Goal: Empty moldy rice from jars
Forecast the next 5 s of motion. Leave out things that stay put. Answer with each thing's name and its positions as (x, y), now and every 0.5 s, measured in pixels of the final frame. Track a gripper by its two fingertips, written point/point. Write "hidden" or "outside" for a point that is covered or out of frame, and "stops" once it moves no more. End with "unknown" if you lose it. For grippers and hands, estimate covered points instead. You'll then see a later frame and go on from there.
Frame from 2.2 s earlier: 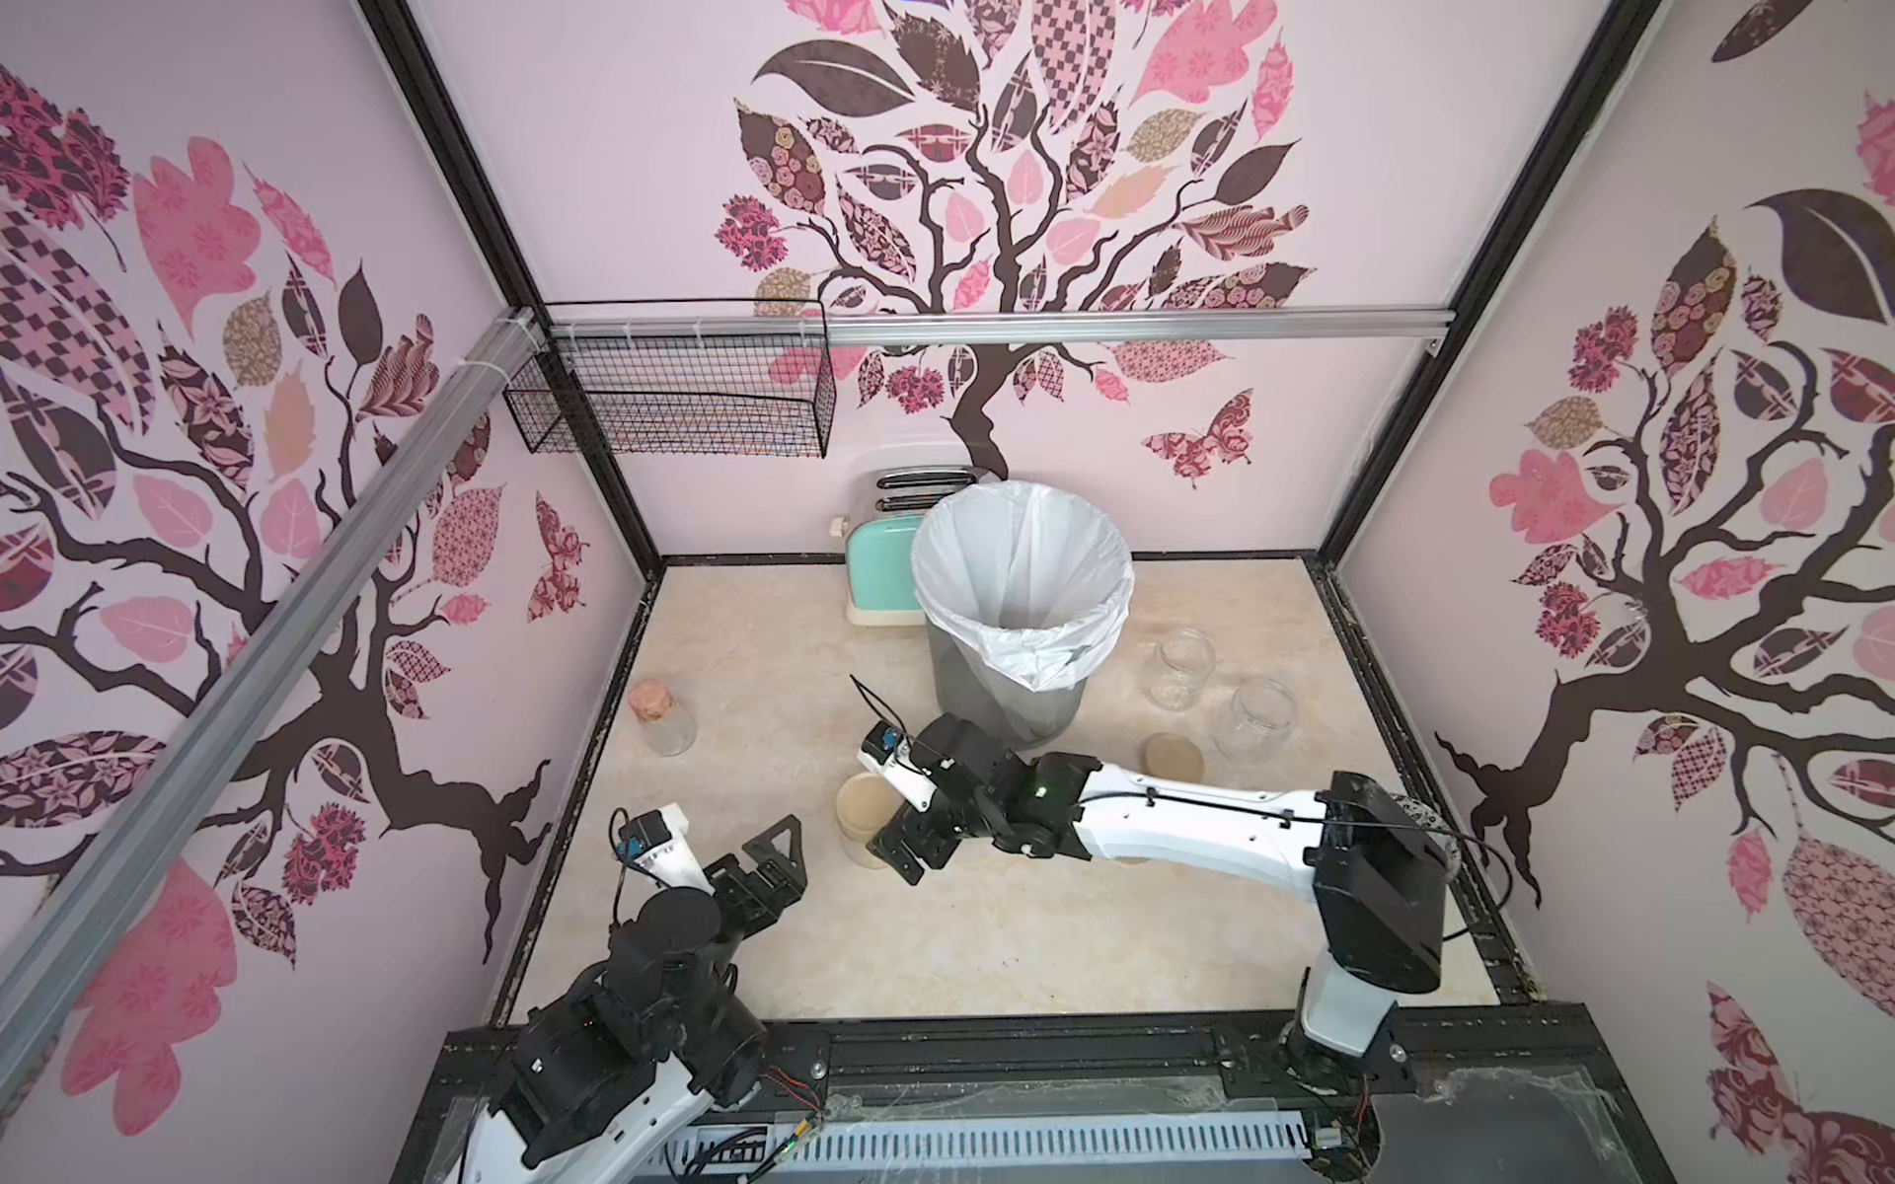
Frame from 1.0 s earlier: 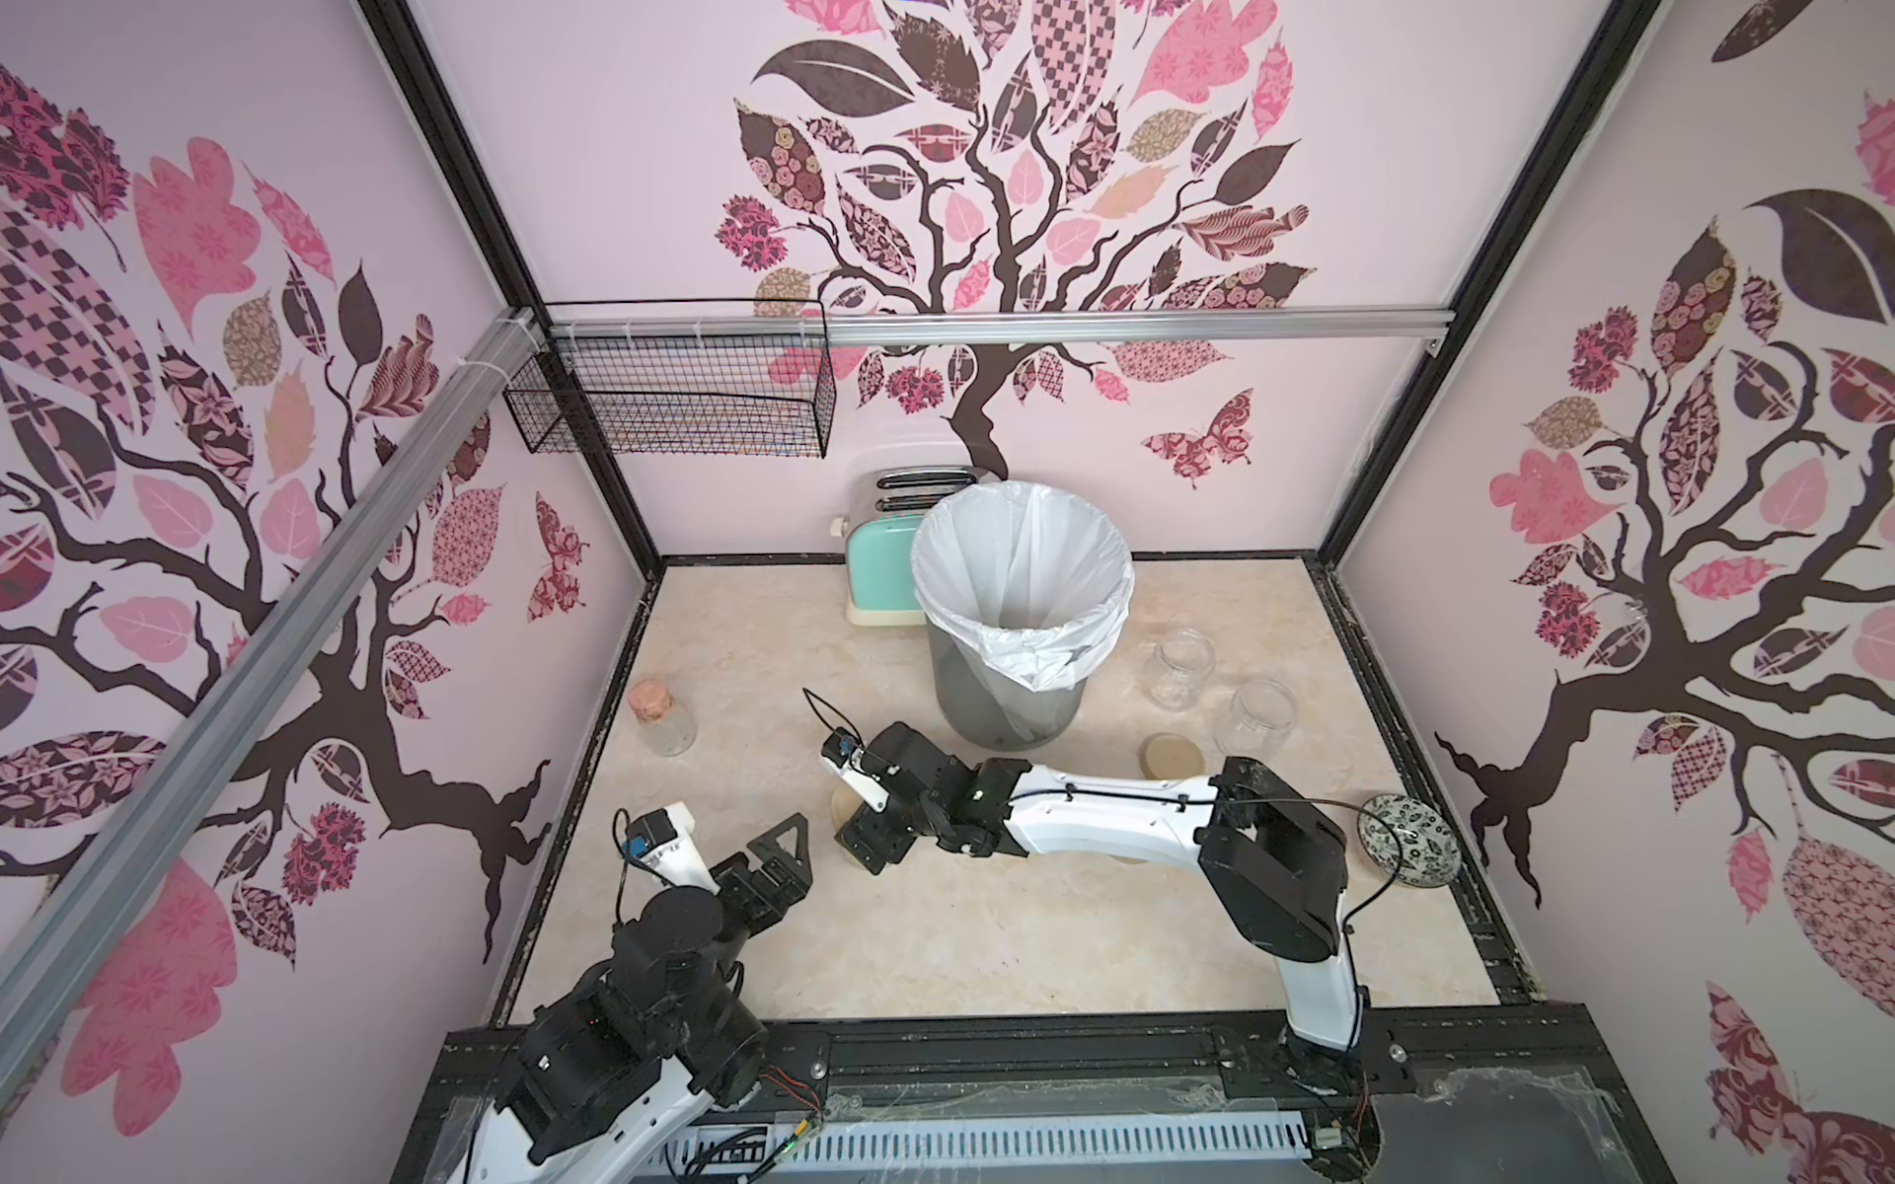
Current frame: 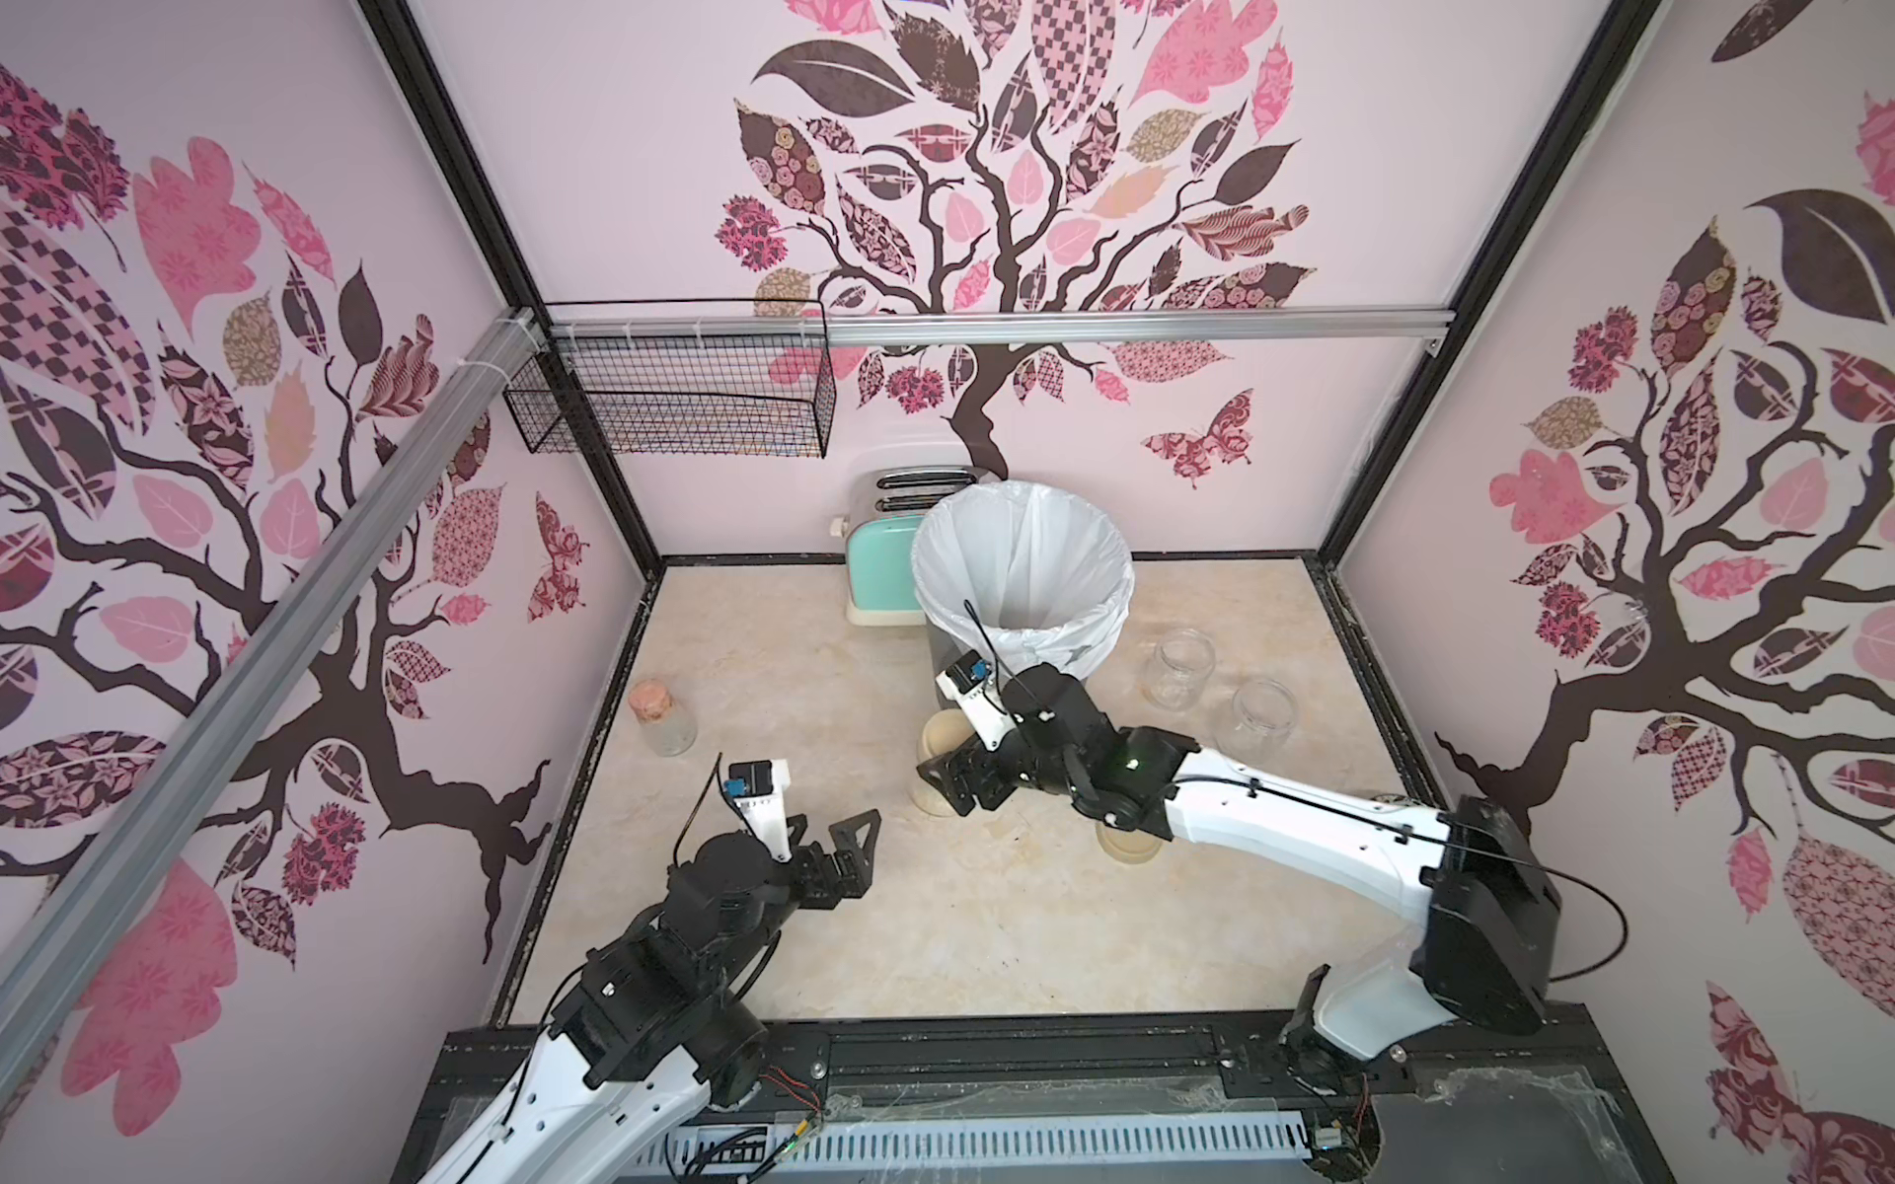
glass jar with rice: (947, 767) (987, 774) (1002, 780) (1006, 784) (1008, 779) stops
beige jar lid: (951, 740) (1000, 738) (1019, 742) (1024, 745) (1030, 739) (1033, 734) (1033, 734) (1036, 734) (1041, 732) (1040, 729) (1025, 728)
robot's left gripper: (811, 819)/(881, 818) (903, 809)/(963, 861) (955, 778)/(1001, 855) (980, 765)/(1020, 849) (998, 745)/(1039, 827) (1000, 736)/(1042, 813) (1001, 738)/(1042, 813) (1006, 734)/(1047, 812) (1012, 733)/(1051, 805) (1010, 733)/(1050, 803) (990, 735)/(1036, 800)
robot's right gripper: (919, 770)/(968, 727) (971, 766)/(1018, 724) (989, 772)/(1033, 731) (991, 777)/(1033, 739) (998, 769)/(1037, 732) (1001, 763)/(1039, 730) (1002, 764)/(1039, 731) (1003, 765)/(1040, 732) (1007, 761)/(1045, 729) (1009, 763)/(1052, 727) (1018, 767)/(1063, 728)

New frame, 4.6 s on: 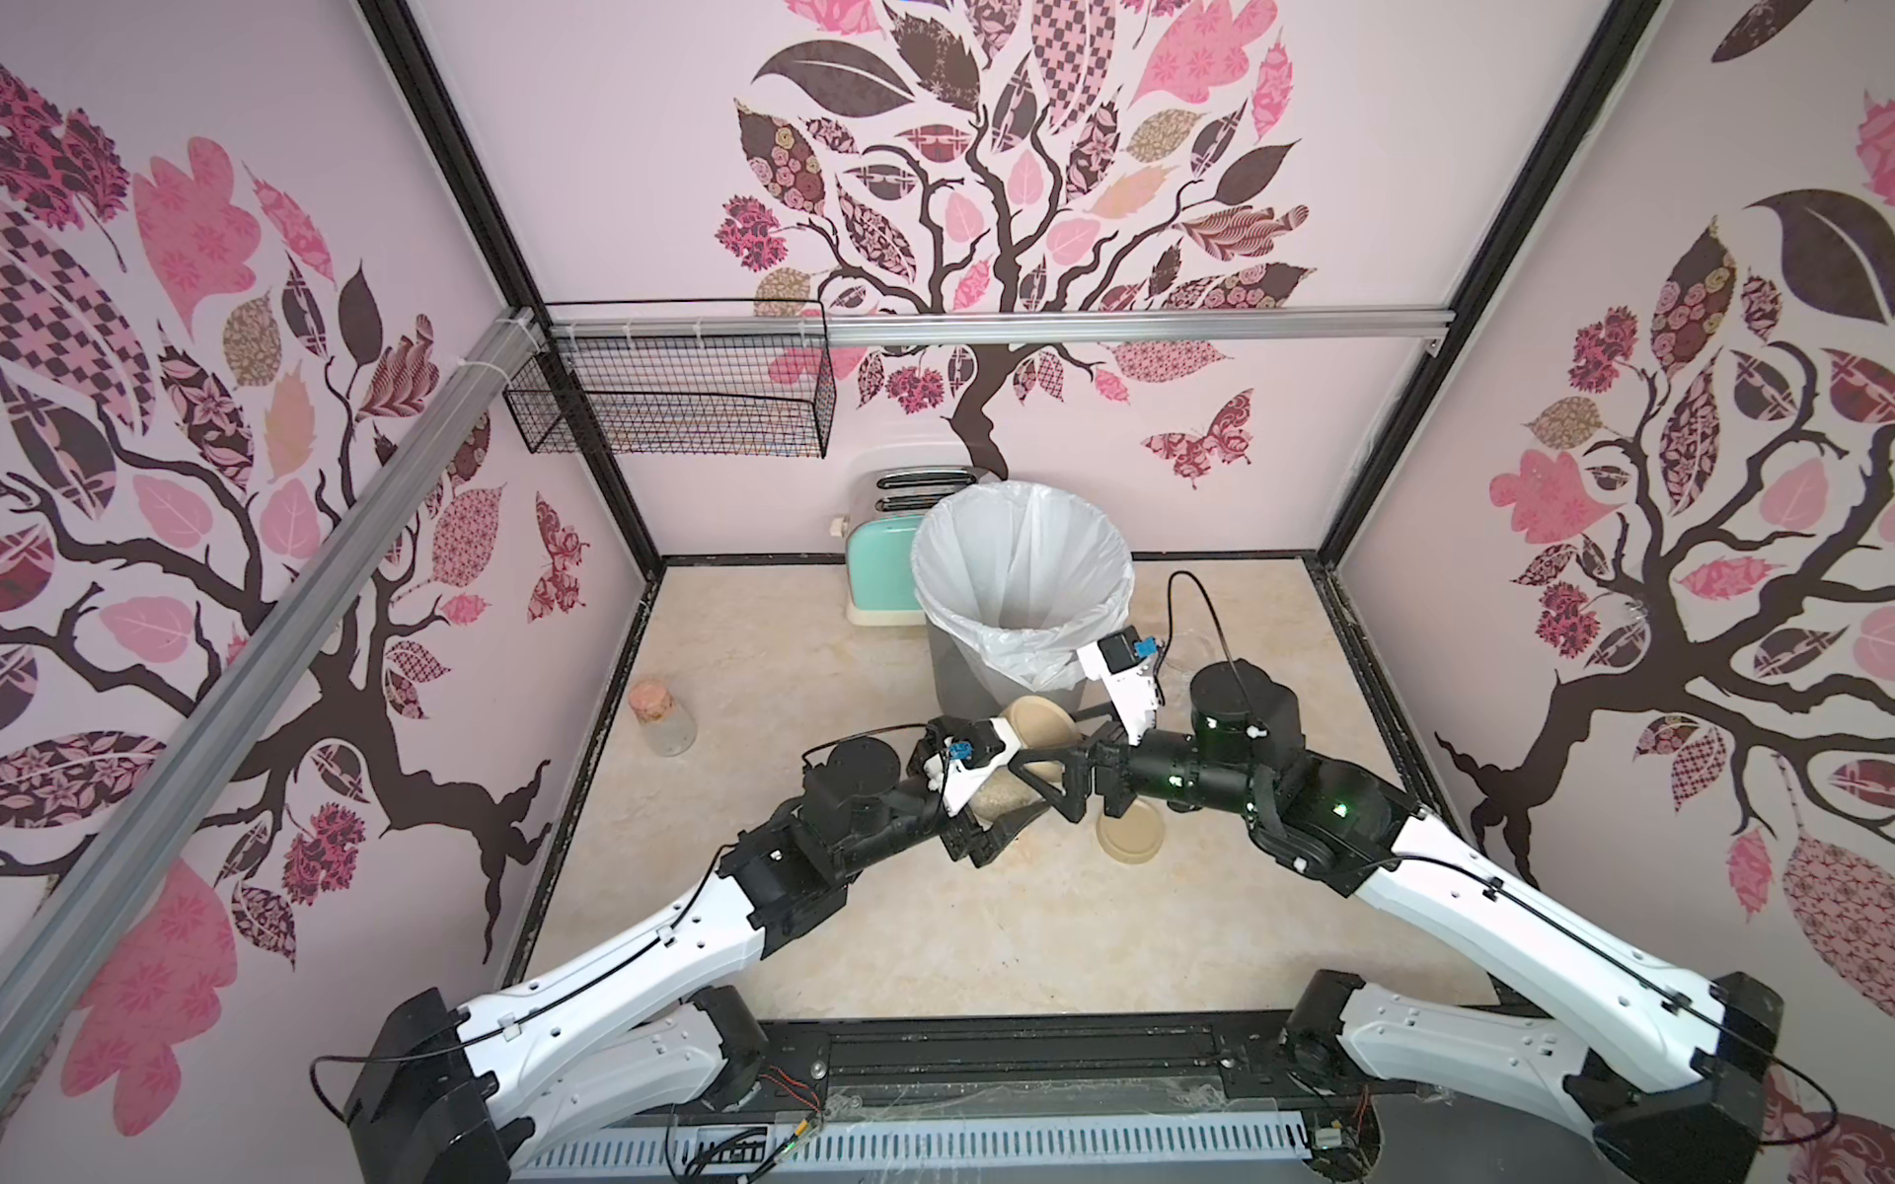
glass jar with rice: (1013, 770) (998, 767) (995, 764) (995, 766) (993, 768) (992, 780) (992, 793) (992, 802) (988, 796) (986, 788) (984, 764)
beige jar lid: (1039, 728) (1022, 728) (1019, 725) (1019, 725) (1019, 727) (1020, 742) (1019, 755) (1014, 761) (1007, 758) (1004, 750) (1006, 723)
robot's left gripper: (1007, 731)/(1049, 801) (988, 735)/(1034, 800) (985, 733)/(1032, 797) (988, 736)/(1035, 800) (987, 736)/(1034, 799) (1000, 747)/(1039, 819) (1010, 773)/(1038, 852) (1013, 779)/(1039, 859) (1004, 758)/(1036, 836) (997, 751)/(1032, 829) (987, 728)/(1031, 797)
robot's right gripper: (1009, 763)/(1052, 726) (1019, 765)/(1065, 724) (1009, 764)/(1056, 724) (999, 762)/(1044, 722) (1000, 760)/(1038, 722) (1014, 779)/(1036, 722) (1025, 814)/(1027, 740) (1028, 832)/(1023, 742) (1034, 824)/(1042, 735) (1056, 810)/(1080, 731) (1025, 759)/(1063, 700)

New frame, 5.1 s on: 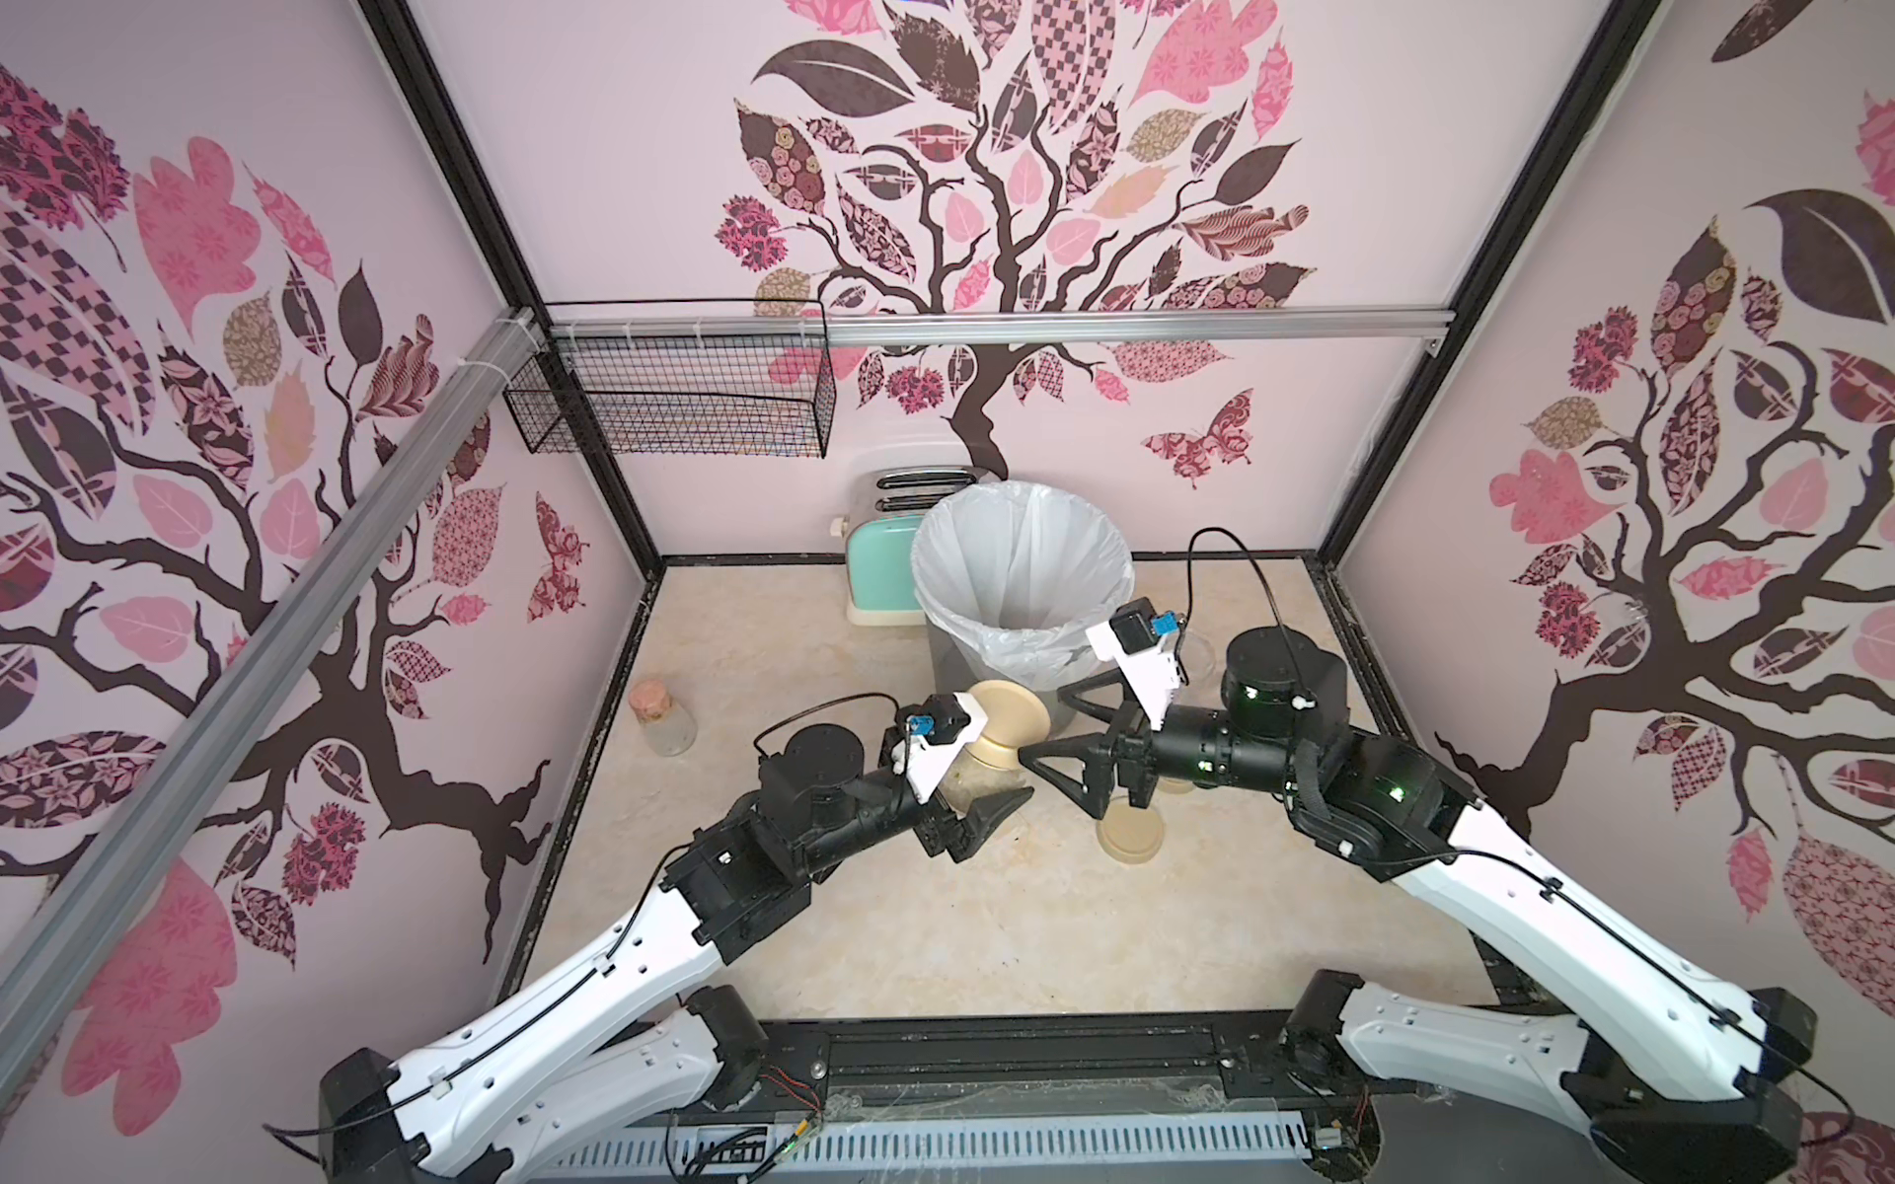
beige jar lid: (1007, 716) (1004, 704) (1004, 704) (1007, 706) (1011, 716) (1016, 744) (1019, 758) (1014, 756) (1008, 741) (1000, 716) (1000, 706)
robot's left gripper: (985, 723)/(1031, 790) (983, 712)/(1031, 778) (984, 711)/(1033, 777) (986, 712)/(1035, 777) (994, 722)/(1038, 791) (1007, 753)/(1038, 831) (1011, 763)/(1038, 845) (1009, 755)/(1037, 837) (1000, 743)/(1034, 820) (979, 722)/(1025, 787) (970, 702)/(1023, 760)
robot's right gripper: (1019, 755)/(1058, 697) (1000, 750)/(1044, 694) (976, 753)/(1022, 692) (973, 740)/(1016, 683) (989, 752)/(1020, 687) (1007, 799)/(1008, 719) (1014, 822)/(1001, 727) (1024, 823)/(1019, 722) (1031, 805)/(1047, 715) (1028, 759)/(1067, 693) (998, 729)/(1056, 676)

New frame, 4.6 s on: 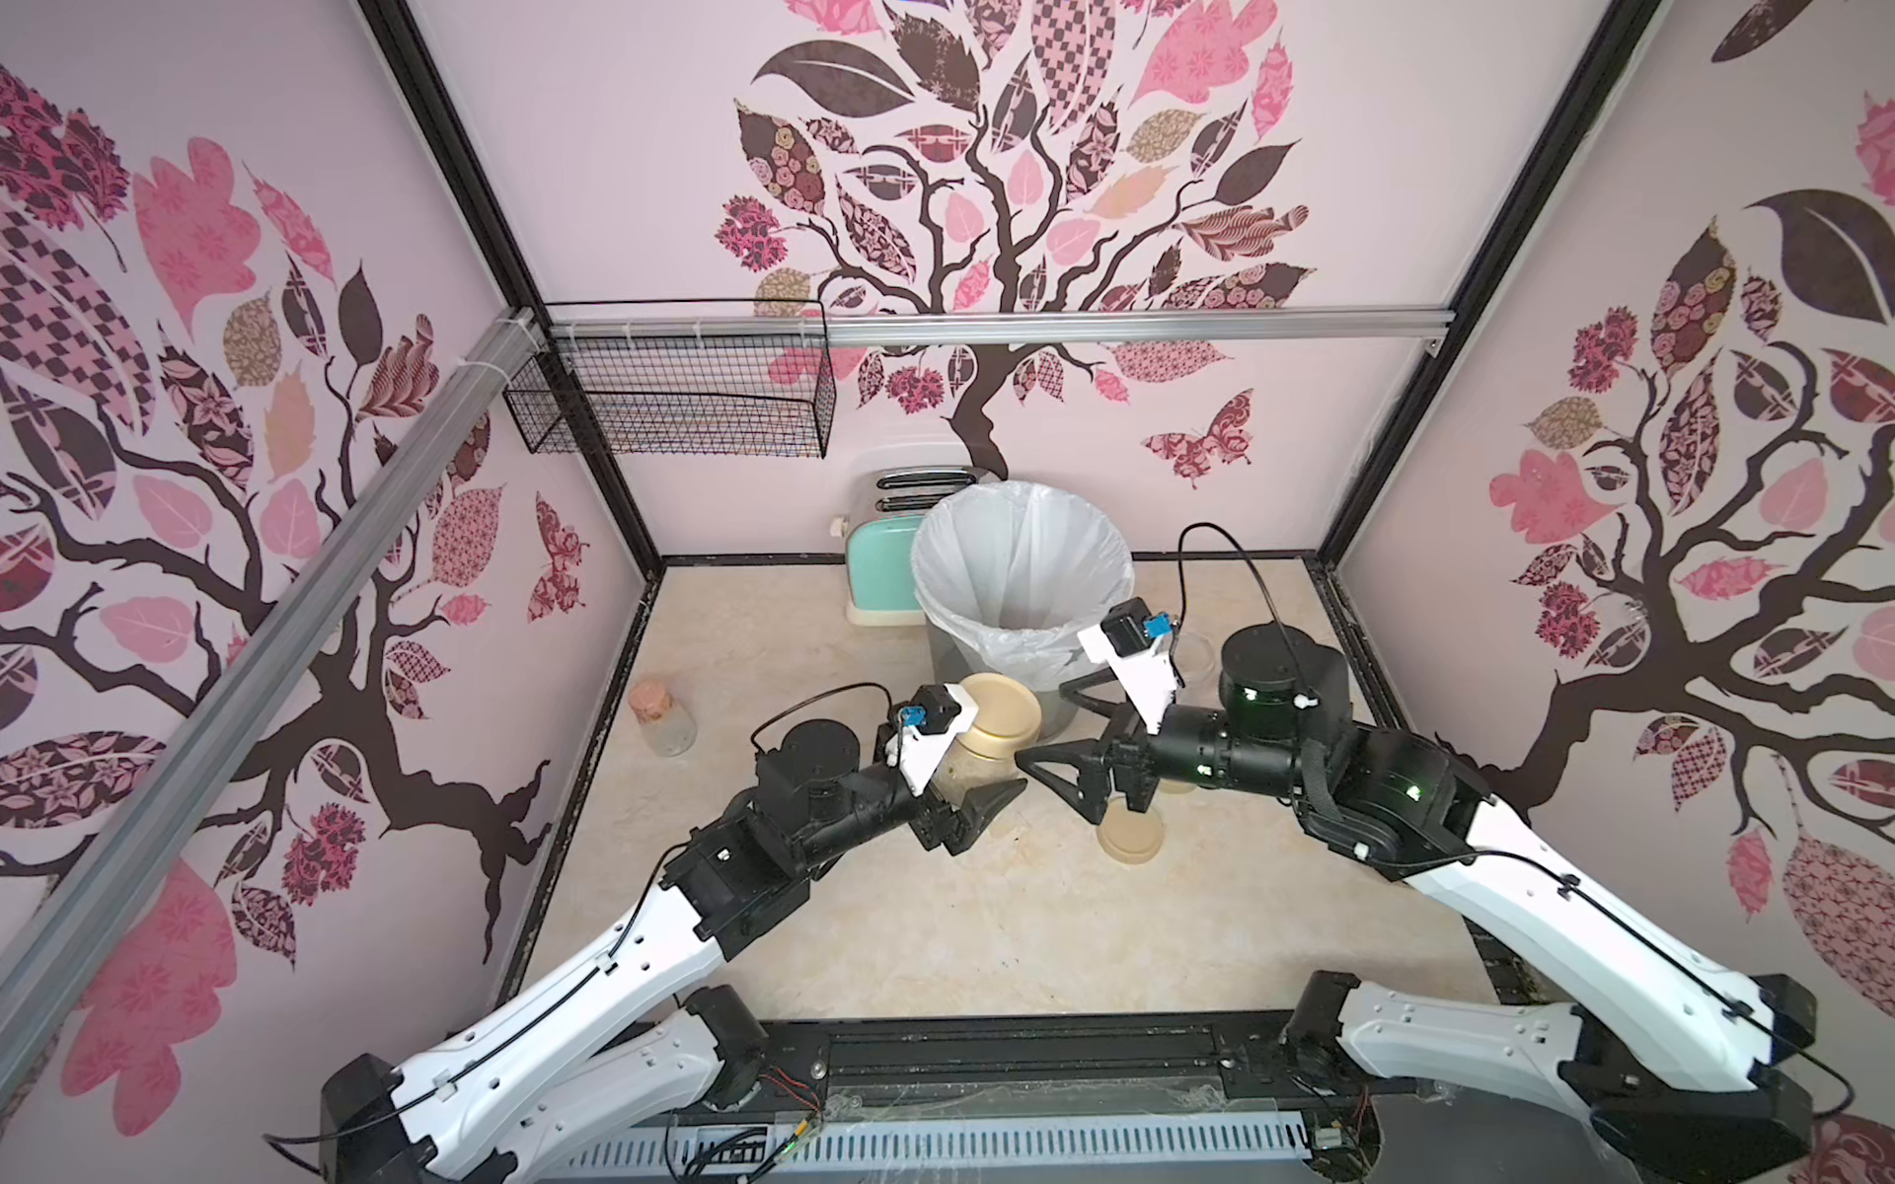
beige jar lid: (998, 710) (1000, 705) (1002, 699) (1006, 701) (1012, 715) (1018, 729) (1020, 742) (1014, 742) (1005, 725) (1001, 710) (997, 696)
robot's left gripper: (976, 718)/(1024, 782) (972, 702)/(1024, 760) (976, 704)/(1028, 762) (982, 707)/(1033, 766) (984, 710)/(1034, 769) (997, 739)/(1035, 809) (1008, 758)/(1035, 833) (1001, 751)/(1030, 828) (988, 733)/(1025, 805) (974, 711)/(1021, 775) (975, 705)/(1023, 767)
robot's right gripper: (1017, 758)/(1060, 692) (996, 725)/(1056, 672) (984, 721)/(1042, 669) (974, 728)/(1031, 673) (975, 726)/(1022, 675) (1010, 758)/(1032, 691) (1017, 786)/(1022, 708) (1019, 796)/(1021, 703) (1014, 778)/(1030, 697) (1016, 727)/(1050, 666) (984, 723)/(1030, 667)

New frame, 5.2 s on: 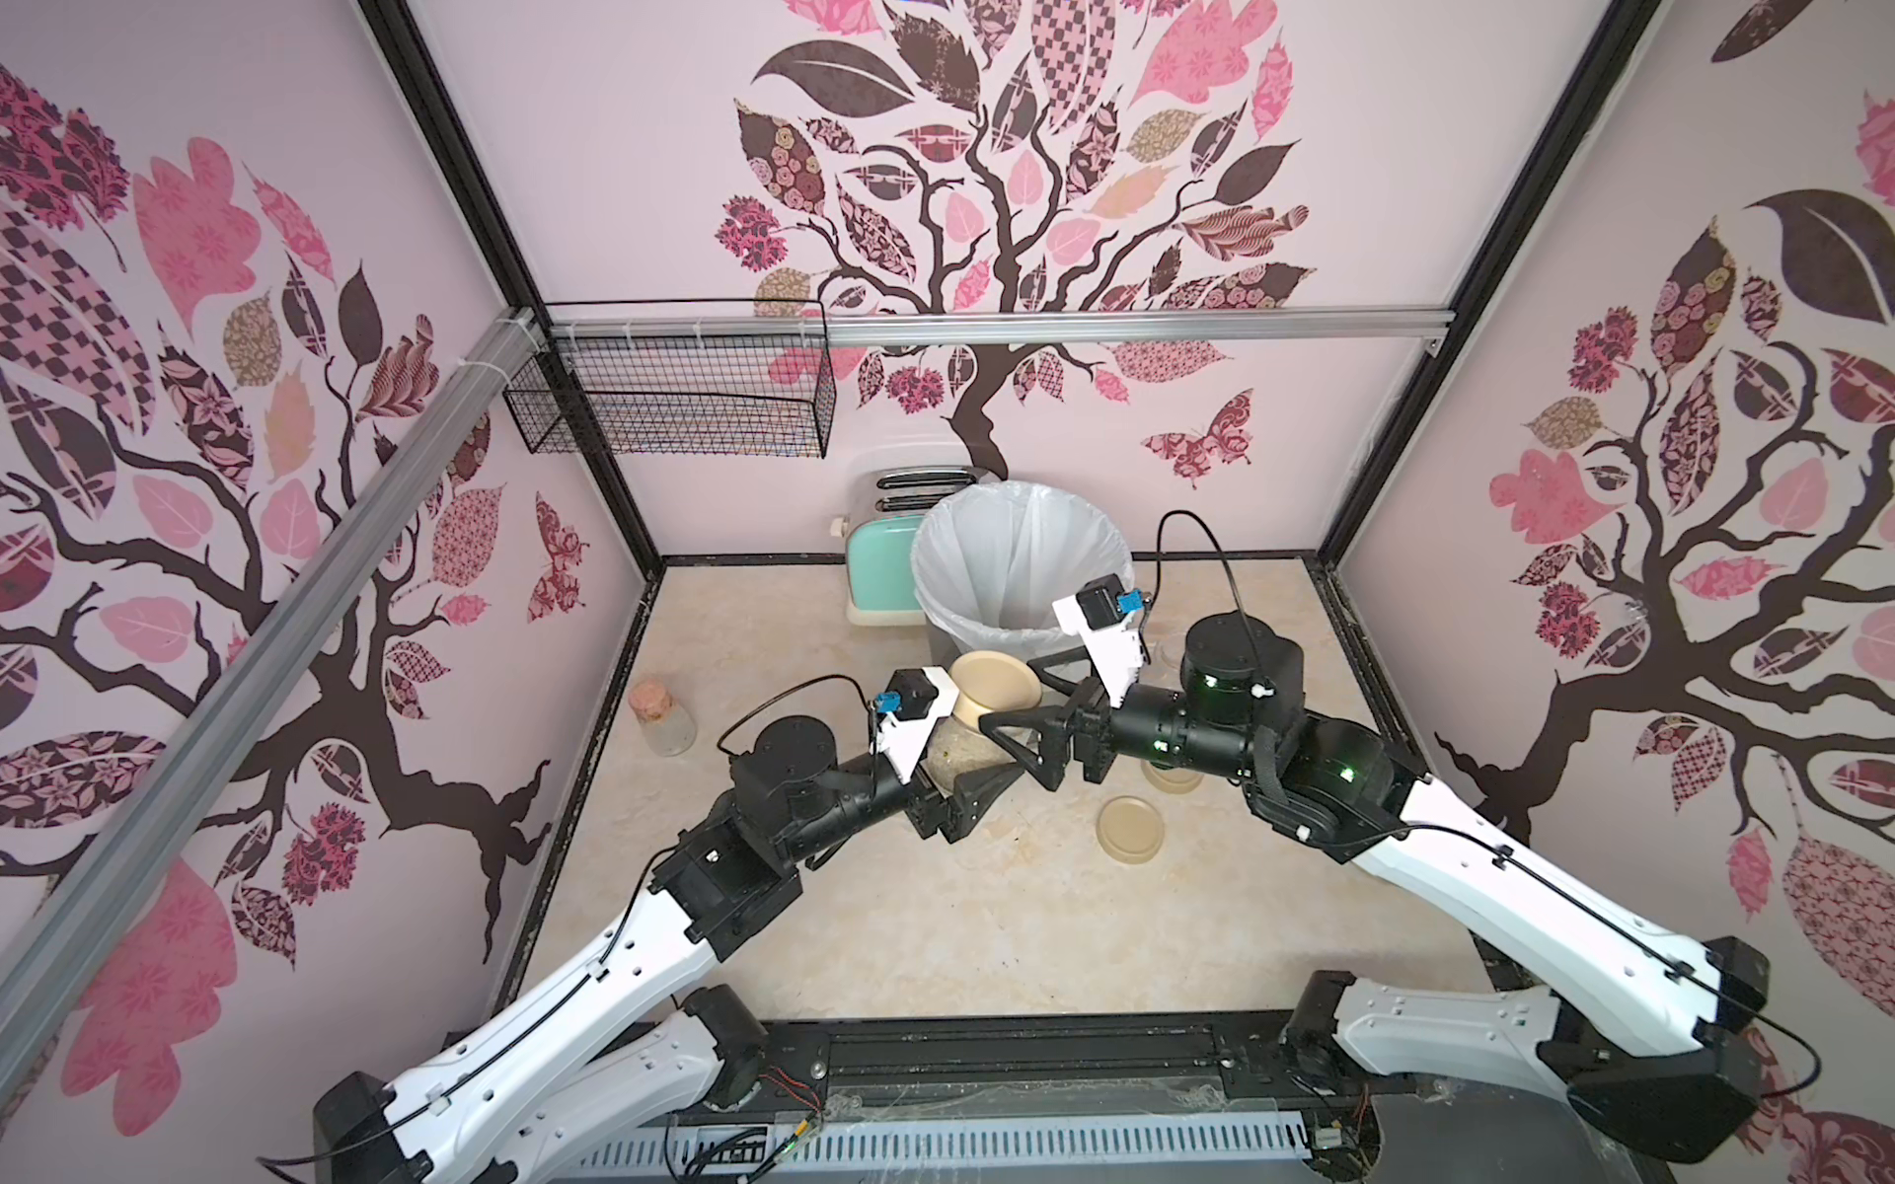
glass jar with rice: (968, 734) (972, 736) (976, 744) (981, 763) (978, 771) (971, 771) stops
beige jar lid: (995, 690) (1001, 692) (1007, 700) (1017, 719) (1029, 723) (1051, 714) (1081, 706) (1062, 777) (1059, 828) (1063, 847) (1051, 851)
robot's left gripper: (975, 702)/(1023, 765) (983, 705)/(1029, 769) (988, 708)/(1031, 774) (1006, 733)/(1038, 808) (1000, 744)/(1028, 821) (986, 742)/(1017, 819) (977, 745)/(1008, 823) stops
robot's right gripper: (982, 719)/(1030, 667) (970, 726)/(1015, 671) (971, 730)/(1009, 675) (997, 765)/(1010, 691) (1012, 776)/(1015, 694) (1025, 752)/(1037, 670) (1057, 736)/(1082, 658) (1041, 806)/(1072, 749) (1033, 858)/(1076, 814) (1038, 872)/(1086, 836) (1023, 872)/(1074, 836)

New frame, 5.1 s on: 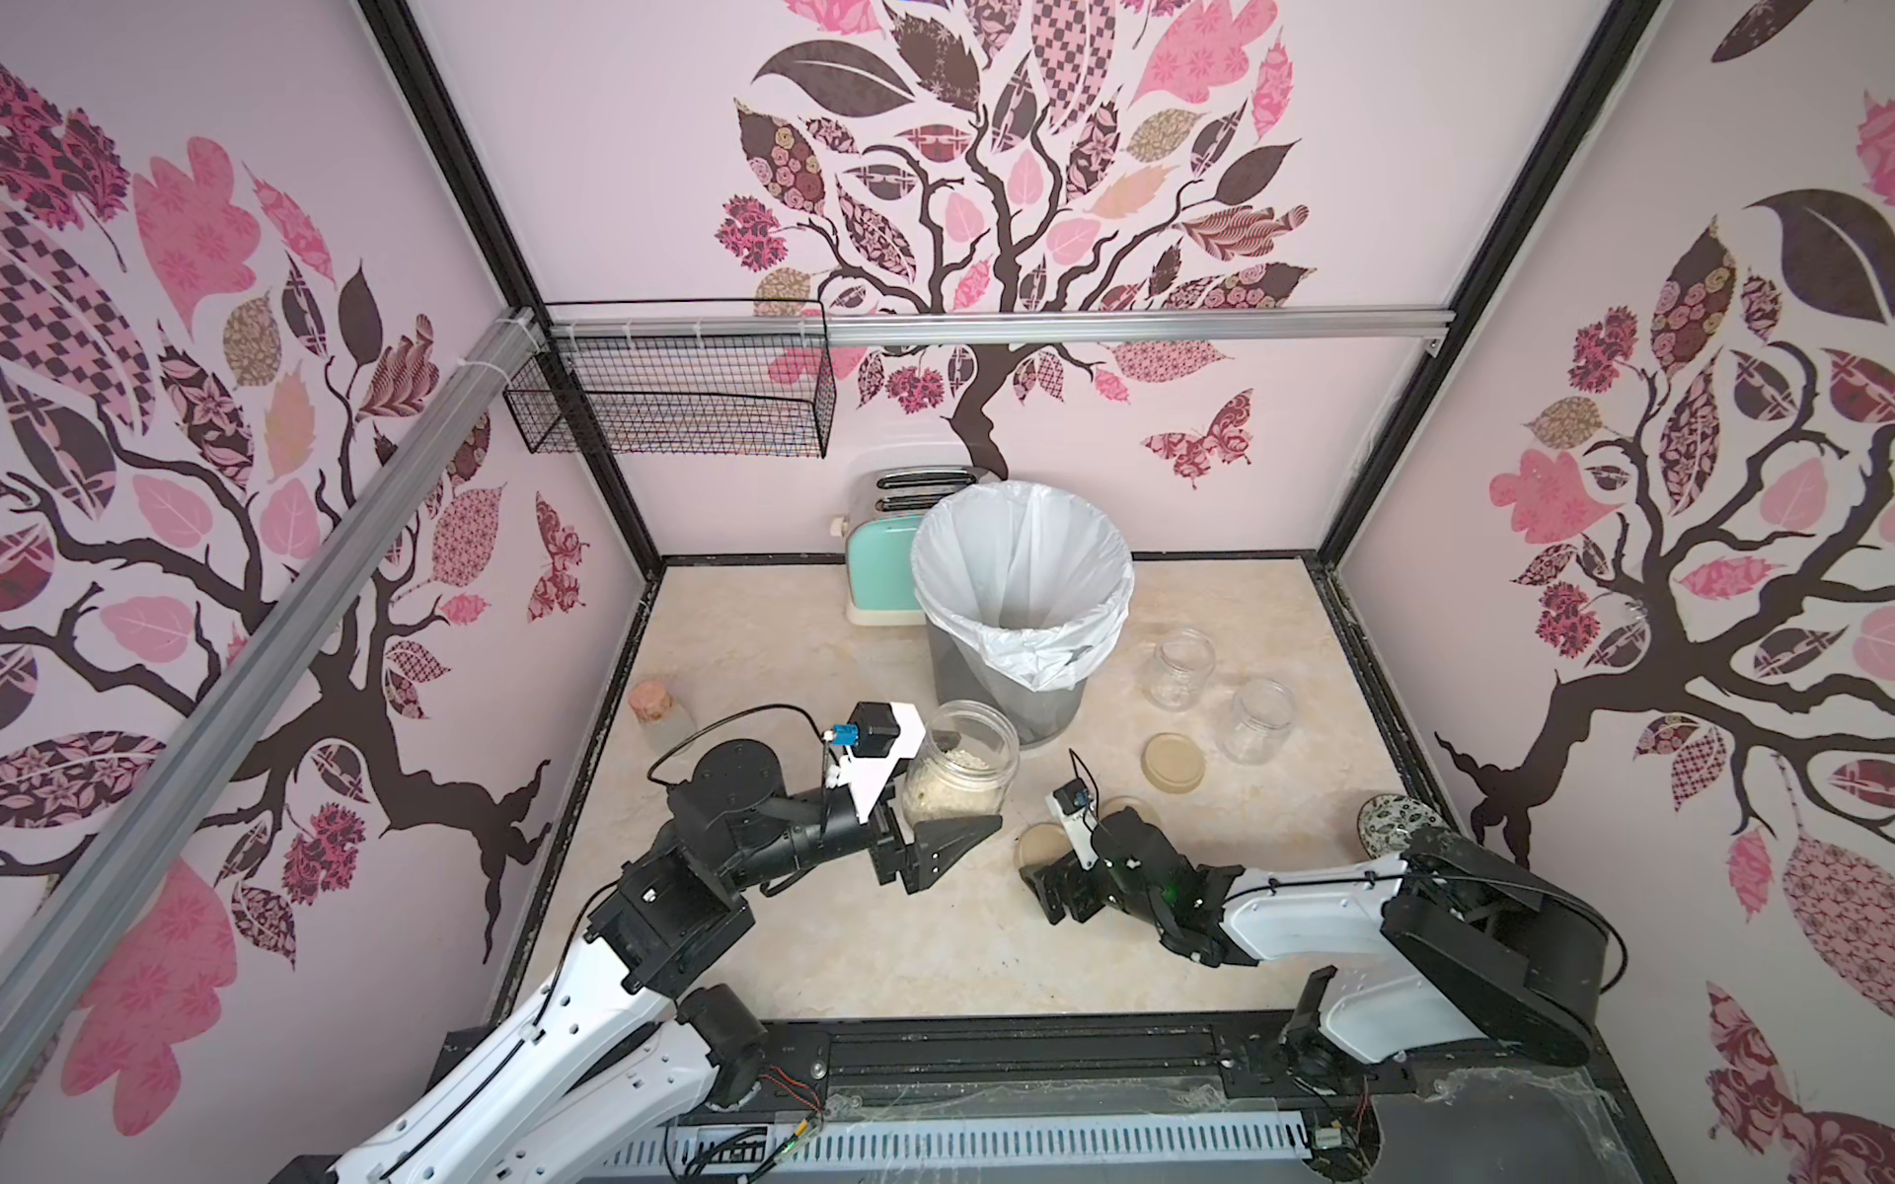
glass jar with rice: (959, 770) (959, 770) (959, 773) (970, 783) (981, 794) (985, 799) (986, 799) (988, 797) (987, 798) stops
robot's left gripper: (965, 743)/(1000, 820) (965, 744)/(1000, 820) (965, 746)/(1001, 820) (977, 753)/(1011, 824) (996, 771)/(1018, 851) (1003, 780)/(1020, 861) (1002, 778)/(1020, 859) (1005, 777)/(1023, 857) (1008, 778)/(1025, 858) (1003, 781)/(1021, 860) (990, 777)/(1010, 859)
robot's right gripper: (1022, 873)/(1075, 836) (1021, 848)/(1078, 809) (1068, 795)/(1122, 744) (1055, 738)/(1082, 676) (1009, 795)/(1014, 732) (1020, 803)/(1022, 740) (1027, 838)/(1024, 780) (1009, 851)/(1005, 804) (1002, 846)/(998, 815) (998, 844)/(996, 823) (992, 846)/(991, 830)

